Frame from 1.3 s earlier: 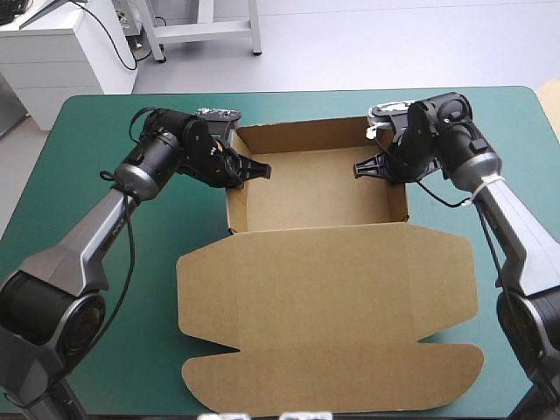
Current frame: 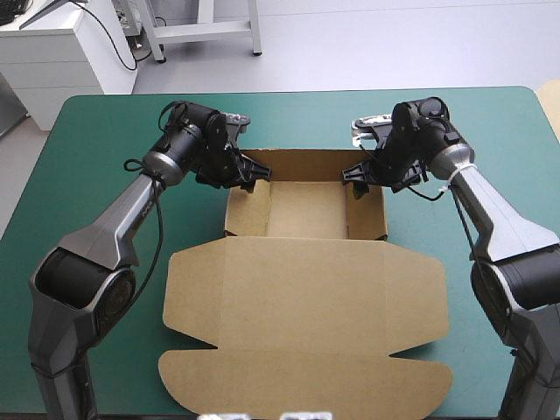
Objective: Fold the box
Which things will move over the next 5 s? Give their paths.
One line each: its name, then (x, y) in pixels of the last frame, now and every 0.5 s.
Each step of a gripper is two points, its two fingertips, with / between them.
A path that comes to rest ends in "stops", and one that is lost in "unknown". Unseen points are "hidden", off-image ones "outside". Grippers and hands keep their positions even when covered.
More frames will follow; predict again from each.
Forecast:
brown cardboard box: (305, 291) (305, 291) (305, 291) (309, 293) (315, 295) (364, 259) (458, 241) (493, 240) stops
left gripper: (225, 186)/(250, 192) (198, 158)/(231, 157) (157, 219)/(187, 231) (129, 288)/(154, 315) (115, 330)/(135, 368) (111, 346)/(129, 388) (114, 347)/(131, 388) (115, 343)/(130, 388) (115, 336)/(127, 388) (115, 330)/(125, 388) (114, 337)/(125, 409)
right gripper: (357, 198)/(390, 192) (367, 181)/(404, 177) (364, 194)/(403, 191) (363, 206)/(393, 204) (371, 211)/(384, 209) (421, 174)/(428, 173) outside outside outside (465, 313)/(483, 231) (458, 359)/(486, 275)

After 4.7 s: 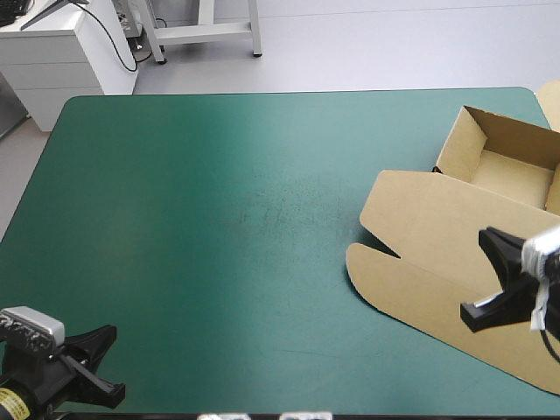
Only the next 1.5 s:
left gripper: (115, 327)/(124, 388) (113, 342)/(125, 418) (119, 337)/(131, 418) (119, 337)/(131, 418)
right gripper: (465, 313)/(483, 231) (455, 382)/(487, 297) (446, 396)/(473, 313) (446, 389)/(475, 315)

